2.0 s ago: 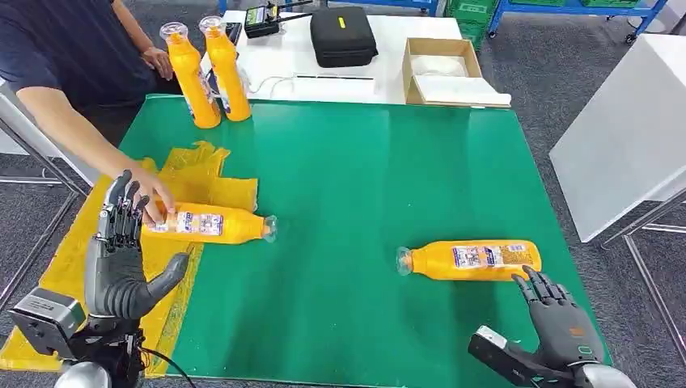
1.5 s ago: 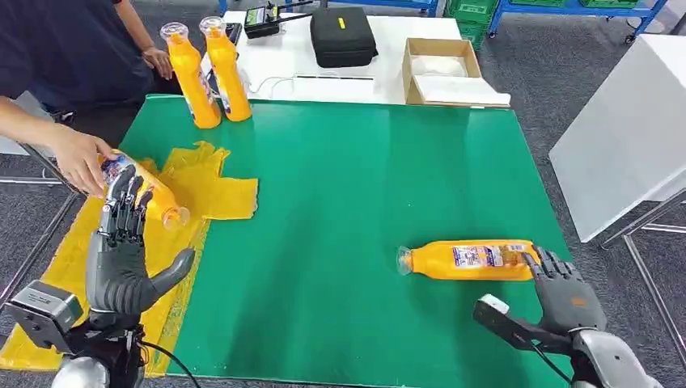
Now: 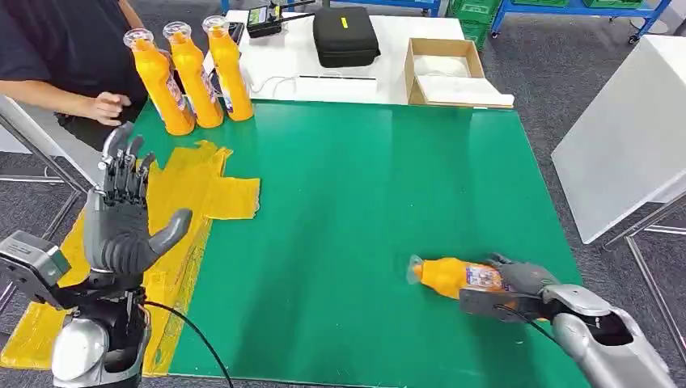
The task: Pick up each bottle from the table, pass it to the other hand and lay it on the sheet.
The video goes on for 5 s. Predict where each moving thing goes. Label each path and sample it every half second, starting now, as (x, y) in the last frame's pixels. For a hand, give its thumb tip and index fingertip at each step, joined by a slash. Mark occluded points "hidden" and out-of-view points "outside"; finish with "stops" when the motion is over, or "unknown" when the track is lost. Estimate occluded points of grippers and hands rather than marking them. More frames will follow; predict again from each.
orange juice bottle: (478, 283) (442, 270) (406, 257) (370, 243) (348, 248) (326, 253) (304, 258) (290, 263) (280, 274) (279, 288) (281, 294)
left robot hand: (187, 212)/(129, 124) (196, 240)/(156, 153) (206, 269)/(183, 181) (215, 297)/(210, 209) (228, 304)/(224, 209) (240, 310)/(239, 209) (253, 317)/(253, 209) (255, 307)/(239, 194) (248, 303)/(236, 189) (239, 308)/(242, 195) (247, 312)/(238, 196)
right robot hand: (495, 303)/(485, 260) (464, 297)/(455, 248) (432, 290)/(425, 235) (401, 284)/(396, 222) (383, 289)/(373, 225) (364, 293)/(350, 228) (346, 298)/(327, 230) (333, 301)/(312, 236) (324, 310)/(300, 245) (322, 322)/(296, 256) (325, 330)/(299, 263)
human hand on the left: (130, 102)/(121, 111) (131, 108)/(123, 119) (132, 114)/(125, 127) (133, 120)/(126, 135) (133, 120)/(127, 134) (132, 119)/(127, 134) (132, 119)/(128, 133) stops

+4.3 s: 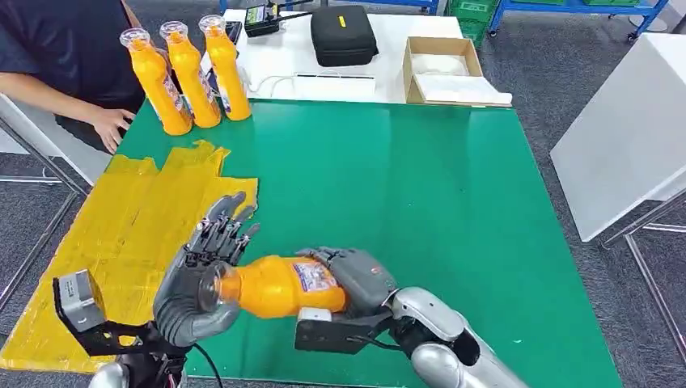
orange juice bottle: (278, 286) (280, 292) (285, 292) (289, 292) (291, 289) (282, 298) (267, 313) (259, 314) stops
left robot hand: (236, 307)/(243, 194) (243, 310)/(240, 196) (244, 316)/(235, 195) (237, 326)/(239, 200) (237, 334)/(248, 207) (239, 339)/(252, 211) (238, 344)/(253, 213) (243, 346)/(263, 231) (249, 340)/(253, 289) (251, 339)/(250, 299) (252, 339)/(253, 300)
right robot hand: (322, 319)/(295, 253) (324, 327)/(298, 260) (330, 331)/(304, 261) (335, 331)/(308, 259) (336, 330)/(310, 257) (319, 342)/(300, 267) (295, 360)/(283, 283) (288, 362)/(274, 286) (287, 363)/(273, 288) (288, 365)/(275, 290) (289, 367)/(277, 293)

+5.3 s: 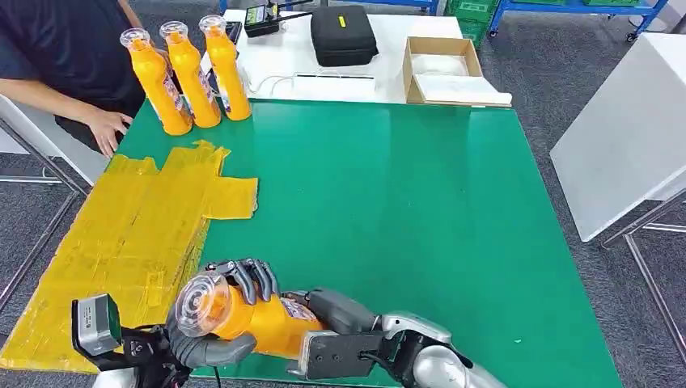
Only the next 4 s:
orange juice bottle: (256, 318) (259, 320) (262, 322) (254, 312) (231, 292) (211, 280) (179, 277) (150, 286) (144, 290)
left robot hand: (253, 339)/(254, 301) (257, 339)/(258, 302) (261, 340)/(262, 303) (259, 334)/(262, 297) (247, 321)/(259, 281) (225, 328)/(251, 280) (211, 316)/(237, 272) (200, 310)/(215, 266) (203, 306)/(211, 253)
right robot hand: (289, 369)/(278, 295) (291, 373)/(276, 293) (293, 377)/(275, 292) (307, 380)/(287, 290) (341, 378)/(323, 296) (364, 383)/(346, 298) (377, 386)/(354, 297) (386, 386)/(361, 298) (386, 386)/(360, 298)

